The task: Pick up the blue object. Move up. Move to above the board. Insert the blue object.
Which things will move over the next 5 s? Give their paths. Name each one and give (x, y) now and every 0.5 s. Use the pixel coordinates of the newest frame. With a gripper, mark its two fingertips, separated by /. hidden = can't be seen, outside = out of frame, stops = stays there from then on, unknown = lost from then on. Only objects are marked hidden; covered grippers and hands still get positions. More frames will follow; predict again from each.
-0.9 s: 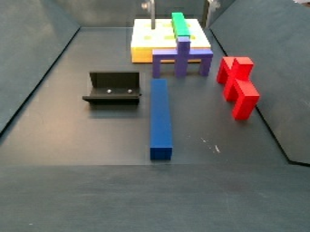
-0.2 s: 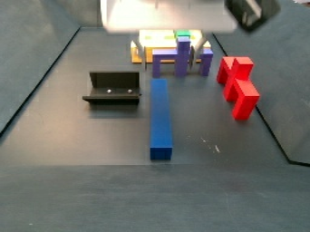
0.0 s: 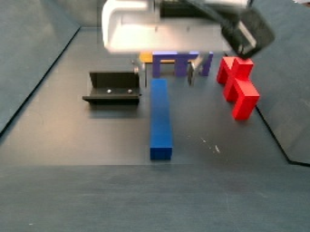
long blue block: (160, 117) (160, 117) (160, 117) (160, 117) (161, 117) (161, 117) (162, 118) (162, 113) (161, 109) (165, 85) (176, 16)
gripper: (145, 83)/(187, 83) (137, 102)/(176, 101) (140, 107)/(178, 108) (141, 113)/(179, 115) (140, 113)/(178, 115) (151, 113)/(168, 114) (151, 114)/(168, 114) (151, 114)/(168, 114) (150, 113)/(167, 112) (148, 90)/(168, 90) (150, 7)/(176, 8)

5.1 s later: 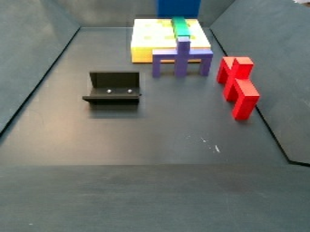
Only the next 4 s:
long blue block: (178, 2) hidden hidden hidden hidden (151, 2) (152, 9) (155, 21) (158, 27)
gripper: outside outside outside outside outside outside (146, 7)/(158, 7) (149, 21)/(160, 21) (151, 25)/(162, 25)

